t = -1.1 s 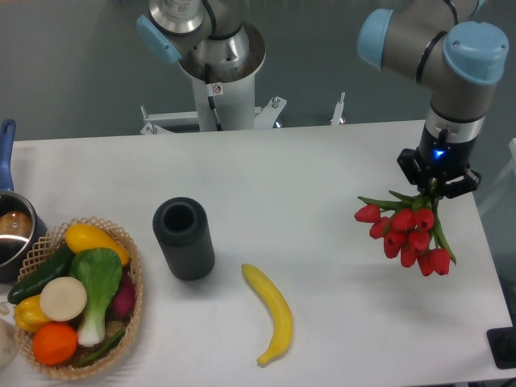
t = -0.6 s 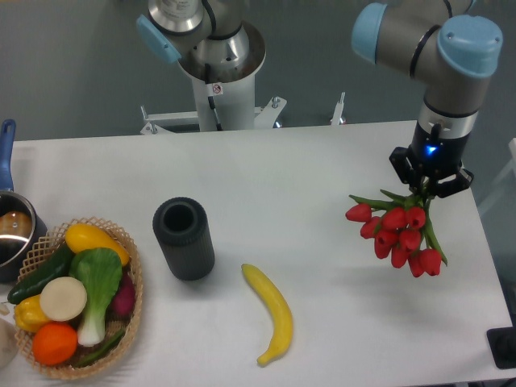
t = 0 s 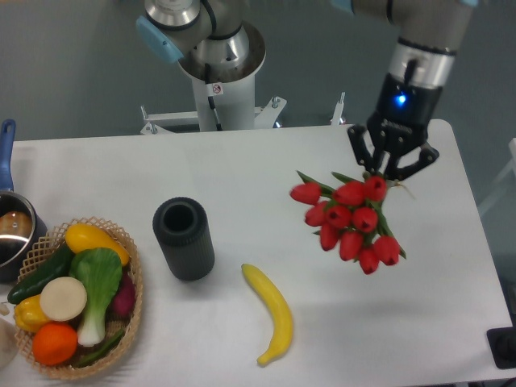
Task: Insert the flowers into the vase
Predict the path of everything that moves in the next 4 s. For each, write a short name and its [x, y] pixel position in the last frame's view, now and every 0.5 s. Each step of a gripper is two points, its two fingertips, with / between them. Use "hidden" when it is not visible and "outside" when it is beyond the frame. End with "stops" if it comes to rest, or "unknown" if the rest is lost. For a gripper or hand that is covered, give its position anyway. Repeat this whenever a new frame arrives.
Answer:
red tulip bouquet: [352, 219] [292, 188] [207, 164] [176, 153] [164, 161] [165, 179] [165, 202] [156, 207] [156, 207]
gripper: [375, 195]/[375, 195] [312, 175]/[312, 175] [216, 168]/[216, 168] [195, 160]/[195, 160] [181, 169]/[181, 169] [181, 179]/[181, 179] [182, 204]/[181, 202] [184, 215]/[171, 198] [216, 221]/[183, 183]

